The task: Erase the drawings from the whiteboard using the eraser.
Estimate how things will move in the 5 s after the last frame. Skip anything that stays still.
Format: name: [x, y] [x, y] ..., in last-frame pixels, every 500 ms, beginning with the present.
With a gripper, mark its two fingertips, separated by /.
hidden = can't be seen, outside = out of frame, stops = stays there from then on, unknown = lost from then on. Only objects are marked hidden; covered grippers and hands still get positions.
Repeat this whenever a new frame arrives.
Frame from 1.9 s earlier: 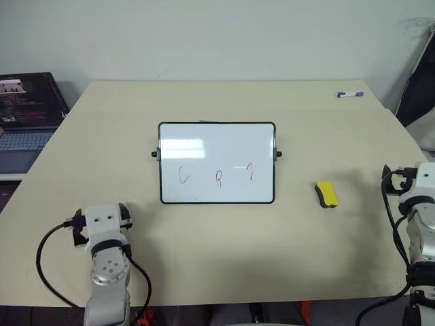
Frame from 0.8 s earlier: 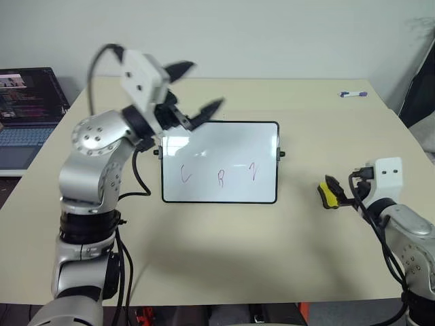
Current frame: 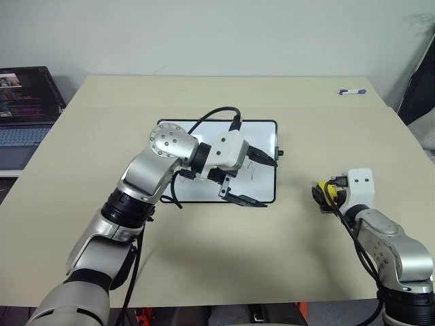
yellow and black eraser: [327, 195] [325, 193] [311, 188] [280, 165] [260, 177] [254, 179] [260, 169] [261, 184] [262, 189] [264, 195] [256, 187]
left gripper: [278, 166]/[268, 206] [259, 175]/[252, 212] [219, 181]/[227, 214] [208, 183]/[222, 212] [201, 184]/[215, 211] [200, 190]/[213, 217] [202, 193]/[214, 221] [195, 193]/[209, 219] [183, 191]/[201, 213] [171, 190]/[193, 208] [165, 190]/[188, 207]
right gripper: [312, 187]/[337, 179] [314, 184]/[331, 181] [297, 182]/[314, 178] [270, 167]/[282, 155] [254, 182]/[260, 168] [248, 185]/[253, 170] [253, 175]/[259, 161] [253, 189]/[259, 175] [253, 195]/[261, 181] [253, 200]/[263, 186] [244, 191]/[254, 178]

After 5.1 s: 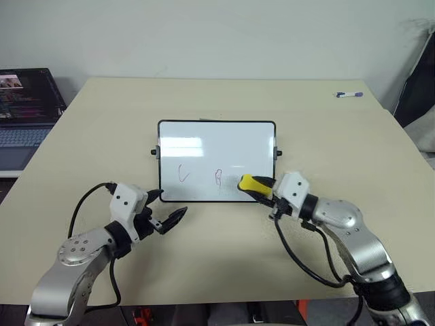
yellow and black eraser: [254, 185] [230, 160] [224, 168] [225, 194] [246, 179] [254, 194] [246, 182] [226, 169] [209, 172] [192, 174] [186, 162]
left gripper: [164, 190]/[188, 207] [172, 190]/[195, 209] [175, 202]/[195, 221] [171, 210]/[191, 231] [162, 192]/[187, 209] [166, 194]/[189, 211] [158, 200]/[184, 216] [151, 205]/[178, 219] [151, 207]/[178, 221] stops
right gripper: [243, 190]/[252, 177] [223, 166]/[227, 151] [218, 175]/[219, 160] [221, 201]/[220, 187] [234, 184]/[243, 170] [242, 199]/[252, 185] [234, 188]/[243, 174] [215, 175]/[222, 160] [202, 178]/[205, 163] [188, 181]/[187, 167] [181, 170]/[179, 155]

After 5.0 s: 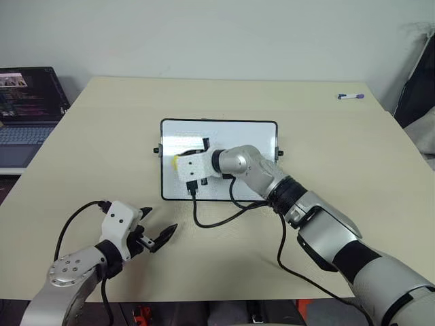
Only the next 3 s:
yellow and black eraser: [186, 162] [192, 184] [194, 192] [268, 157] [322, 187] [328, 190] [328, 190]
left gripper: [153, 209]/[178, 224] [155, 207]/[180, 223] [157, 206]/[181, 222] [198, 174]/[217, 199] [264, 174]/[269, 208] [285, 175]/[289, 209] [244, 165]/[258, 194]
right gripper: [181, 170]/[179, 155] [190, 192]/[186, 178] [192, 200]/[187, 185] [254, 158]/[268, 147] [308, 181]/[326, 177] [313, 181]/[331, 174] [300, 170]/[330, 163]

